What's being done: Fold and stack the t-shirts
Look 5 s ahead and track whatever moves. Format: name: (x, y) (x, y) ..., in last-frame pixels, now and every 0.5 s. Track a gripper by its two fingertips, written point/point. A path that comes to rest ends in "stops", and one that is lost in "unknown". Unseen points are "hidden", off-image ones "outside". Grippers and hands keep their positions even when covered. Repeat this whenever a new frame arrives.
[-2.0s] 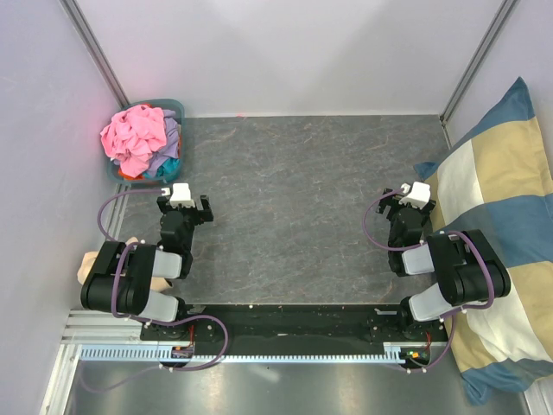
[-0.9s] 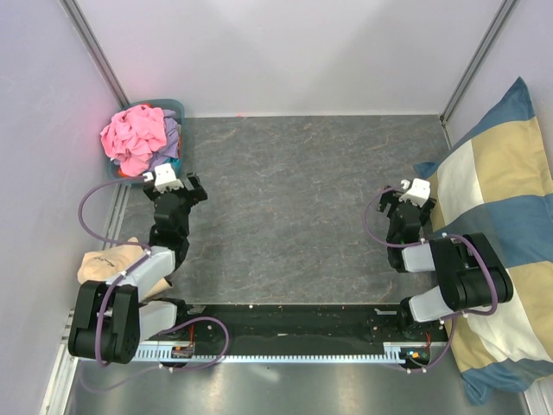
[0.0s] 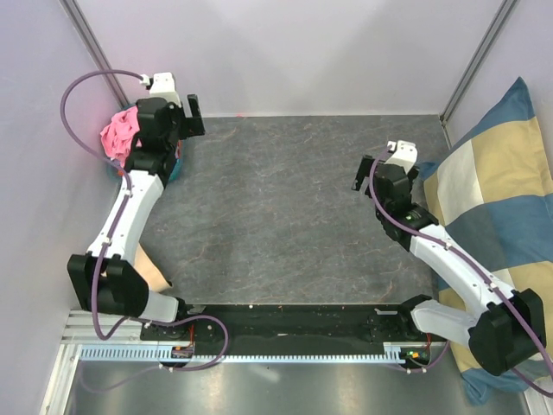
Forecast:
pink t-shirt: (135, 138) (135, 138) (135, 138) (135, 138) (134, 137) (134, 135) (168, 133) (206, 157) (256, 198) (268, 212) (273, 217)
robot's left gripper: (165, 118)/(197, 115) (151, 125)/(178, 122) (150, 131)/(176, 127) (142, 136)/(168, 131) (153, 137)/(155, 136) (155, 134)/(155, 134) (174, 99)/(174, 99) (273, 134)/(273, 134) (332, 197)/(332, 197) (322, 232)/(330, 238) (286, 220)/(312, 233)
robot's right gripper: (361, 173)/(392, 179) (351, 189)/(383, 193) (348, 193)/(379, 195) (345, 194)/(377, 196) (345, 195)/(376, 197) (341, 197)/(372, 198) (335, 199)/(366, 200) (345, 193)/(377, 197) (362, 185)/(395, 193) (366, 185)/(400, 194) (358, 191)/(391, 198)

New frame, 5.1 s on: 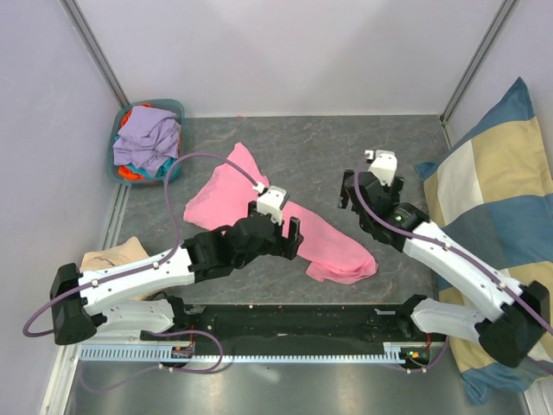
pink t-shirt: (275, 219) (275, 219) (275, 219) (275, 219) (276, 218) (282, 215) (302, 198) (318, 182) (316, 185) stops
robot's left gripper: (277, 226)/(303, 237) (245, 241)/(269, 246) (224, 242)/(250, 243) (189, 213)/(216, 205) (197, 209)/(224, 203) (203, 216)/(228, 211) (207, 216)/(232, 213) (245, 235)/(269, 237) (282, 247)/(306, 253) (302, 245)/(323, 251) (313, 251)/(314, 251)
robot's right gripper: (348, 193)/(380, 197) (282, 168)/(310, 164) (250, 176)/(273, 168) (245, 172)/(267, 164) (248, 176)/(257, 172) (269, 164)/(269, 164) (303, 98)/(303, 98) (324, 96)/(324, 96) (325, 108)/(325, 108) (328, 112)/(328, 112) (330, 115)/(330, 115)

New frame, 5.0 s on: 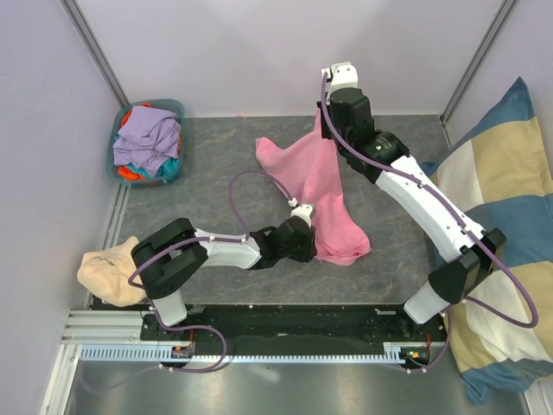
pink t-shirt: (316, 188) (312, 189) (290, 183) (300, 192) (316, 192) (350, 215) (341, 214) (318, 204) stops
robot's left gripper: (310, 250)/(316, 252) (298, 230)/(298, 230) (225, 164)/(225, 164) (191, 155)/(191, 155) (185, 167)/(185, 167) (184, 193)/(184, 193) (234, 173)/(234, 173) (221, 165)/(221, 165) (221, 165)/(221, 165) (222, 169)/(222, 169) (222, 172)/(222, 172)
robot's right gripper: (329, 114)/(329, 114) (338, 117)/(338, 117) (377, 122)/(377, 122) (416, 135)/(416, 135) (457, 125)/(457, 125) (514, 118)/(514, 118) (368, 125)/(368, 125) (343, 132)/(367, 133) (334, 159)/(364, 159) (323, 220)/(347, 215) (324, 239)/(345, 235)

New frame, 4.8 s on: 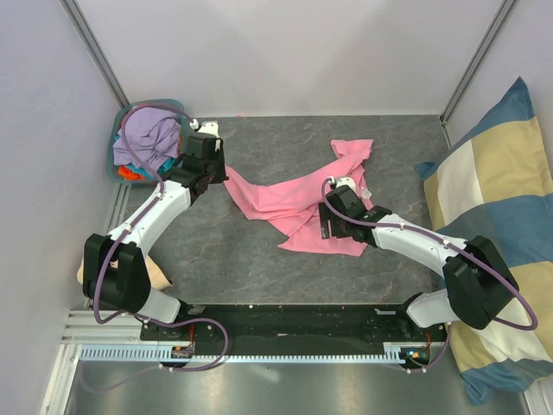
pink t-shirt: (316, 203) (315, 203) (309, 206) (284, 227) (294, 197) (297, 193) (297, 194) (297, 194) (292, 194) (285, 194) (305, 182)
robot's left gripper: (222, 171)/(222, 171) (222, 173)/(222, 173) (217, 177)/(217, 177) (201, 184)/(201, 184) (218, 156)/(218, 156) (216, 154)/(216, 154) (217, 161)/(217, 161) (217, 163)/(217, 163) (215, 166)/(215, 166) (207, 169)/(207, 169) (176, 165)/(176, 165)
robot's right gripper: (325, 230)/(347, 227) (326, 242)/(337, 240) (327, 244)/(327, 244) (326, 233)/(326, 233) (322, 187)/(325, 187) (324, 185)/(348, 183) (330, 205)/(354, 205) (325, 217)/(346, 217) (323, 216)/(335, 216) (342, 193)/(342, 193) (391, 153)/(391, 153)

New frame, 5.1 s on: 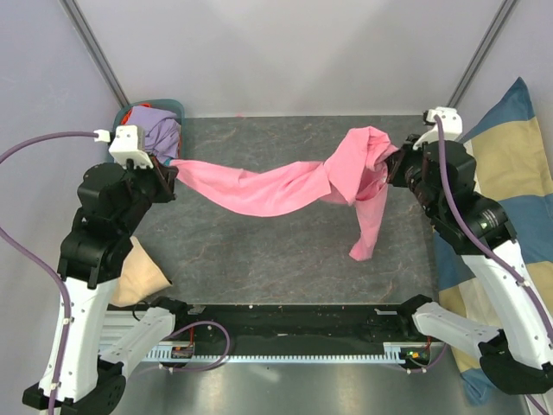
pink t-shirt: (307, 181) (309, 210) (311, 217) (308, 220) (308, 220) (308, 220) (308, 220) (311, 212) (312, 200) (299, 195) (299, 199)
robot's left gripper: (176, 167)/(176, 167) (186, 184)/(186, 184) (207, 191)/(207, 191) (208, 190)/(208, 190) (208, 191)/(208, 191) (210, 195)/(210, 195) (210, 196)/(210, 196) (210, 196)/(210, 196) (195, 174)/(195, 174) (185, 164)/(185, 164) (192, 171)/(192, 171)
robot's right gripper: (389, 155)/(389, 155) (379, 187)/(379, 187) (362, 198)/(362, 198) (347, 209)/(362, 207) (343, 184)/(366, 185) (335, 217)/(355, 217) (321, 224)/(338, 224) (330, 223)/(330, 223) (357, 164)/(357, 164) (379, 154)/(379, 154) (387, 167)/(387, 167)

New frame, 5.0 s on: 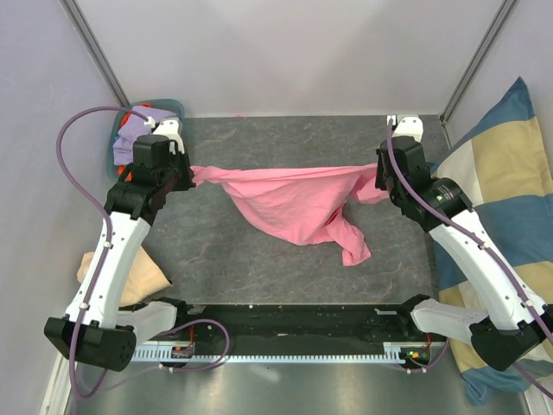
pink t-shirt: (299, 201) (301, 175) (303, 148) (303, 159) (301, 204) (297, 167) (299, 132) (302, 148) (304, 182) (304, 195) (304, 195)
robot's left gripper: (191, 173)/(191, 173) (192, 110)/(192, 110) (188, 76)/(188, 76) (187, 143)/(187, 143) (184, 169)/(184, 169) (213, 120)/(213, 120) (182, 102)/(182, 102) (212, 232)/(218, 228) (200, 222)/(220, 208) (210, 229)/(232, 219) (249, 203)/(274, 203)
robot's right gripper: (386, 168)/(386, 168) (396, 111)/(396, 111) (402, 72)/(402, 72) (391, 127)/(391, 127) (394, 161)/(394, 161) (362, 123)/(362, 123) (394, 87)/(394, 87) (366, 222)/(366, 222) (364, 225)/(364, 225) (358, 224)/(379, 228) (358, 221)/(379, 225)

